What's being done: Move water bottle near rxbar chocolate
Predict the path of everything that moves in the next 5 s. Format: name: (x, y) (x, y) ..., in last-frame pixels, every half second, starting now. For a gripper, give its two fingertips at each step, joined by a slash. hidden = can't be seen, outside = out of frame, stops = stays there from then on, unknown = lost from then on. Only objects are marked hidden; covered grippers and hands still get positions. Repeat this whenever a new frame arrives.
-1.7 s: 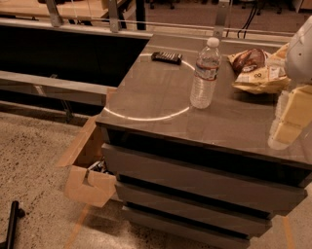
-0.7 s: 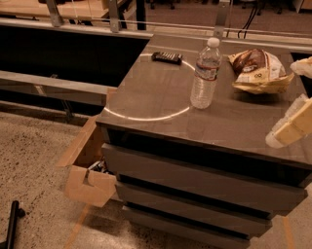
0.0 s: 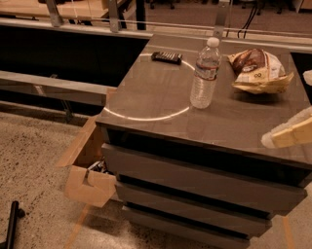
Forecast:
clear plastic water bottle: (206, 75) (206, 75) (206, 75) (206, 75) (206, 75) (206, 75) (206, 75) (206, 75) (206, 74) (206, 68) (206, 54)
robot gripper: (264, 141)/(305, 76) (259, 138)/(304, 79) (258, 138)/(304, 80) (239, 126)/(286, 73) (223, 117)/(269, 69) (210, 110)/(254, 67) (196, 103)/(239, 65) (192, 98)/(230, 64) (191, 88)/(219, 67) (192, 76)/(211, 65) (193, 62)/(211, 52)

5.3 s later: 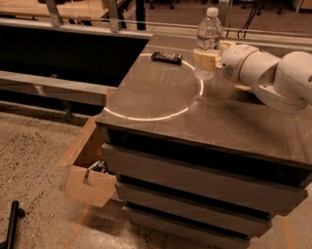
clear plastic water bottle: (208, 46) (202, 38) (195, 34) (191, 34) (192, 36) (191, 38) (190, 38) (191, 40) (198, 42) (201, 47) (205, 53)
robot gripper: (195, 53)/(214, 44) (190, 46)/(208, 37) (183, 41)/(200, 33) (180, 40)/(196, 33) (181, 42)/(197, 35) (180, 43)/(197, 36) (179, 44)/(196, 36) (176, 48)/(201, 34) (173, 56)/(213, 32) (180, 61)/(221, 34) (184, 63)/(227, 36)

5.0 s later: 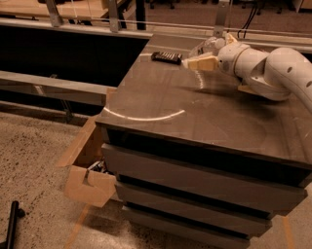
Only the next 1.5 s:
clear plastic water bottle: (205, 53) (208, 63) stops
robot gripper: (184, 63)/(227, 36) (188, 64)/(232, 34) (192, 66)/(236, 36) (206, 69)/(255, 37)

